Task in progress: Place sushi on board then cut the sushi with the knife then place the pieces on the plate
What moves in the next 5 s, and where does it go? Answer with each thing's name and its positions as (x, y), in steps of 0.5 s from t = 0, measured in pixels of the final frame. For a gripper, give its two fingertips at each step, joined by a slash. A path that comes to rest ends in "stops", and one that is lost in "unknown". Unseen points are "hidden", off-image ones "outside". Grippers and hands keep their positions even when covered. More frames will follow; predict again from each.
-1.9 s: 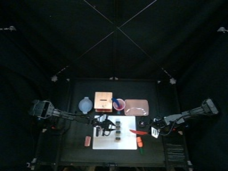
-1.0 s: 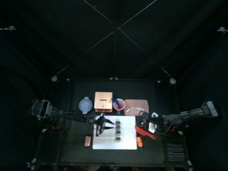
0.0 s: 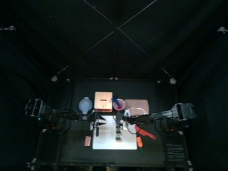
dark green sushi piece: (118, 123) (118, 123) hidden hidden hidden (130, 109) stops
right gripper: (118, 125)/(119, 120) (118, 125)/(118, 121) (121, 121)/(122, 117) (124, 117)/(126, 113) (129, 111)/(131, 107) (129, 111)/(132, 107) (121, 123)/(122, 119) (118, 129)/(118, 125) (119, 127)/(119, 123) (123, 119)/(124, 115) (133, 109)/(136, 105)

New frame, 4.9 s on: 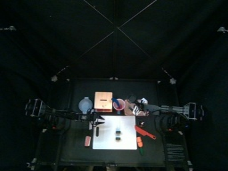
dark green sushi piece: (118, 132) (118, 132) (118, 132) (118, 132) (118, 132) (118, 132) hidden (140, 104) stops
right gripper: (133, 109)/(136, 105) (134, 110)/(137, 106) (128, 114)/(130, 110) (118, 132)/(119, 128) (118, 133)/(118, 129) (118, 134)/(118, 131) (131, 115)/(133, 111) (138, 107)/(141, 104) (132, 116)/(134, 114) (124, 129)/(125, 128) (118, 140)/(119, 136)

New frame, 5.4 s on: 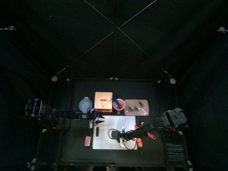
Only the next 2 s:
dark green sushi piece: (118, 139) (125, 131) hidden hidden hidden
right gripper: (118, 141)/(118, 137) (124, 133)/(125, 130) (136, 117)/(138, 113) (140, 111)/(143, 108) (141, 111)/(144, 107)

